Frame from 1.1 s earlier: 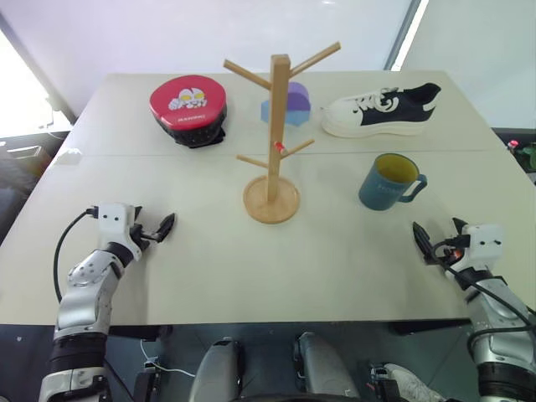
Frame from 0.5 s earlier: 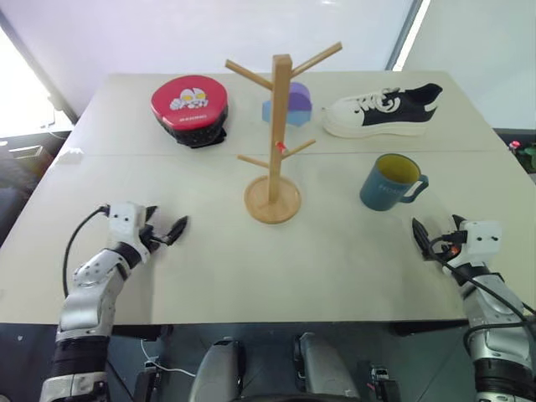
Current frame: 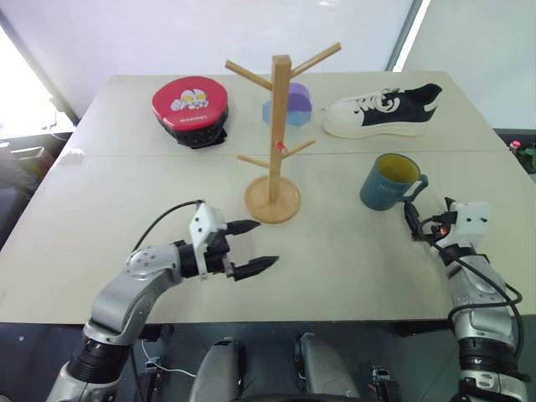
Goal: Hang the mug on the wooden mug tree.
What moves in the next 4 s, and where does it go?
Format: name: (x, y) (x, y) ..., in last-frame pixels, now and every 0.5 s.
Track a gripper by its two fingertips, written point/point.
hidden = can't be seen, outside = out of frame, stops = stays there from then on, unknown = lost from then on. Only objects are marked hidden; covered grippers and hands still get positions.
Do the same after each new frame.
teal mug with yellow interior: (391, 182) (391, 182) (391, 183) (370, 190) (287, 202) (263, 184) (255, 170) (252, 172) (248, 168)
left gripper: (260, 223)/(279, 257) (280, 223)/(298, 261) (281, 221)/(299, 259) (270, 217)/(290, 252) (221, 207)/(244, 234) (203, 190)/(227, 216) (195, 183)/(219, 213) (210, 179)/(232, 212) (210, 174)/(233, 207)
right gripper: (406, 199)/(446, 198) (404, 196)/(442, 193) (402, 193)/(434, 189) (389, 191)/(396, 187) (310, 180)/(314, 173) (289, 161)/(293, 154) (281, 148)/(286, 140) (278, 153)/(287, 141) (271, 162)/(298, 128)

